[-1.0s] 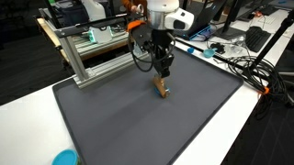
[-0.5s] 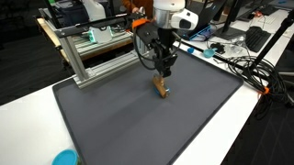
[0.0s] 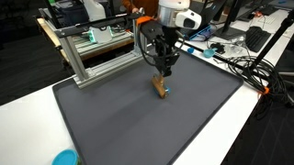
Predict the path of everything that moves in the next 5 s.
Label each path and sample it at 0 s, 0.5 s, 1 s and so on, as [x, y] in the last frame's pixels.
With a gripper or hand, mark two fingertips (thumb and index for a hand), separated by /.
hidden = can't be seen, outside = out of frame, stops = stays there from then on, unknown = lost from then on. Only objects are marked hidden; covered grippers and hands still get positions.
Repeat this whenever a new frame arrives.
wooden roller with handle: [160, 84] [158, 85] [156, 87] [158, 72] [153, 49] [150, 40] [151, 44] [143, 43] [136, 43] [132, 42] [132, 41]
human hand: [137, 10]/[137, 13] [137, 10]/[136, 13] outside outside outside outside outside outside outside [152, 19]/[153, 23] [151, 19]/[152, 22]
gripper: [165, 71]/[160, 65] [163, 71]/[159, 65] [161, 72]/[157, 66] [168, 52]/[162, 47] [151, 26]/[148, 20] [149, 16]/[146, 11] [156, 19]/[157, 15] [145, 17]/[151, 15] [131, 19]/[140, 18] [134, 23]/[143, 21] [129, 22]/[137, 20]

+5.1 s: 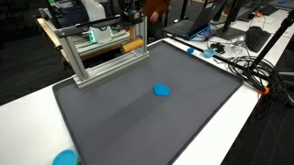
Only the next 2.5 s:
wooden roller with handle: [132, 41] [132, 37] [132, 34] [129, 34] [127, 34] [126, 33]
gripper: [128, 21]/[136, 19] [126, 15]/[134, 13] [127, 15]/[134, 13] [123, 15]/[131, 14] [121, 15]/[129, 13] [118, 13]/[130, 11]

